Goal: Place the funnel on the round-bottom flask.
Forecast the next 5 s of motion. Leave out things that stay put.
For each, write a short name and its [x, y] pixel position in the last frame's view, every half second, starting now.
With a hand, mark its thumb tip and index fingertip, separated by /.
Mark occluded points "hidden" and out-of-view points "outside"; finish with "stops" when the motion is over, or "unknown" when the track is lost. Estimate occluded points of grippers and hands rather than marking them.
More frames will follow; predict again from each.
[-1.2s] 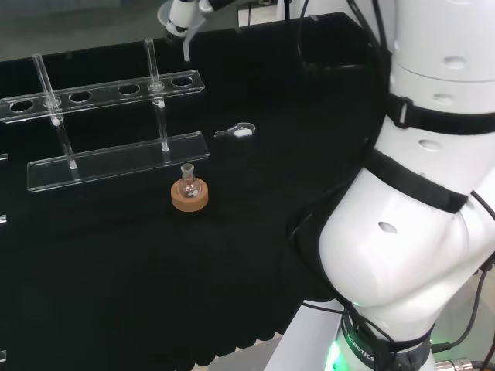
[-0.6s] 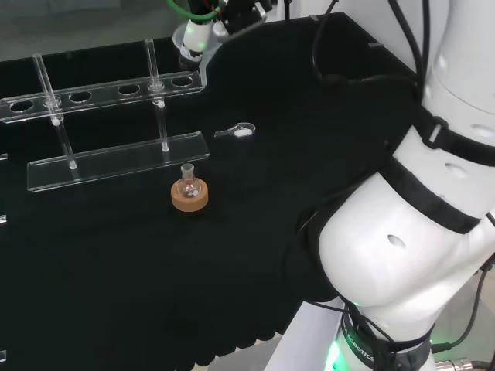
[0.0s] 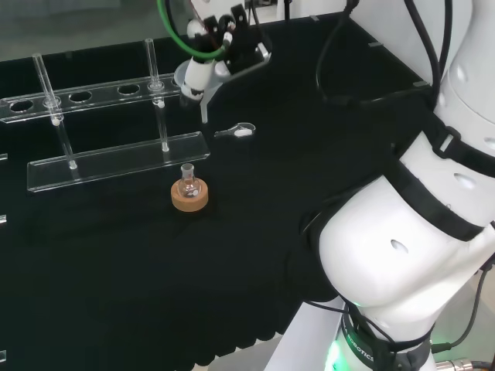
translucent plastic funnel: [197, 85] [193, 106] [190, 125] [187, 132] [185, 135] [181, 136] [180, 140] [181, 141] [183, 143] [185, 149] [186, 150]
white and black robot hand: [220, 70]/[189, 102] [215, 90]/[185, 123] [209, 108]/[182, 140] [205, 115]/[179, 146] [203, 117]/[176, 148] [199, 117]/[172, 148] [196, 120]/[170, 152] [194, 121]/[170, 153] [196, 124]/[172, 156] [201, 127]/[175, 160] [202, 129]/[176, 161]

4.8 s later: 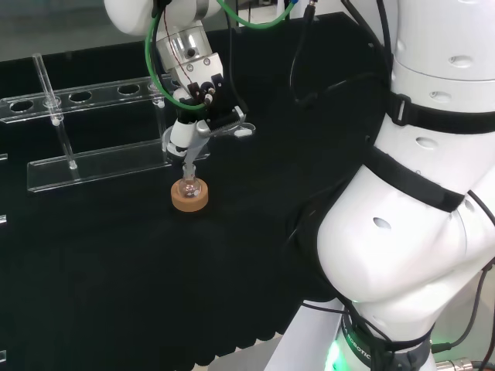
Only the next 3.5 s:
white and black robot hand: [202, 128]/[176, 161] [204, 132]/[176, 163] [207, 136]/[175, 167] [208, 138]/[176, 169] [210, 138]/[178, 168] [211, 137]/[173, 166] [213, 134]/[164, 160] [223, 121]/[166, 142]

